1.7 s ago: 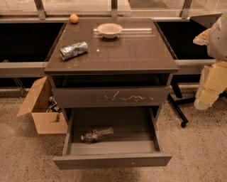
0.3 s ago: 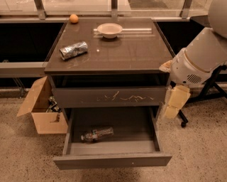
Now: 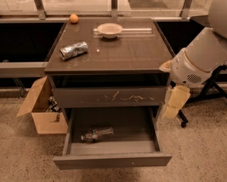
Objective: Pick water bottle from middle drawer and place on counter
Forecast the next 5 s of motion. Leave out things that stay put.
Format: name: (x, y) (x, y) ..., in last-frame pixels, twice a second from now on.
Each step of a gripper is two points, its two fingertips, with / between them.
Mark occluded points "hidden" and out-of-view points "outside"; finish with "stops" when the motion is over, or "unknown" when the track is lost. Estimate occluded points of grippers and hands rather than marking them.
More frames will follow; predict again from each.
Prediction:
robot gripper with yellow fingers: (160, 69)/(166, 119) (142, 80)/(150, 129) (126, 91)/(136, 137) (116, 99)/(126, 143) (113, 100)/(123, 143) (105, 106)/(114, 145) (97, 112)/(105, 148) (96, 113)/(105, 148) (94, 115)/(103, 149) (96, 117)/(103, 150) (97, 119)/(104, 151)

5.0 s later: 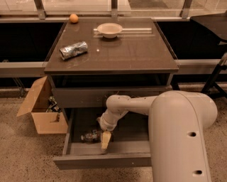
clear plastic water bottle: (98, 134) (98, 134) (97, 136) (96, 137) (95, 135) (94, 132) (97, 130) (99, 128) (99, 118) (102, 107) (106, 98)
robot gripper with yellow fingers: (97, 119)/(104, 151) (96, 123)/(102, 150) (96, 128)/(100, 146) (96, 132)/(99, 143) (94, 128)/(97, 140) (94, 125)/(97, 138) (96, 124)/(99, 137) (97, 121)/(101, 135) (97, 109)/(101, 126) (100, 98)/(104, 115) (104, 89)/(107, 107)

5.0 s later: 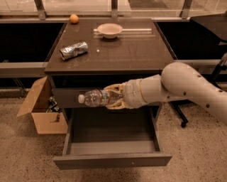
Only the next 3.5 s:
clear plastic water bottle: (106, 98) (113, 74) (119, 59) (126, 50) (132, 42) (137, 36) (140, 37) (142, 38)
robot gripper with yellow fingers: (104, 89)/(107, 107) (112, 64)/(114, 84) (120, 50)/(121, 70) (128, 40)/(128, 60) (134, 33)/(133, 51) (138, 28)/(136, 44) (141, 29)/(138, 44) (142, 31)/(139, 44)

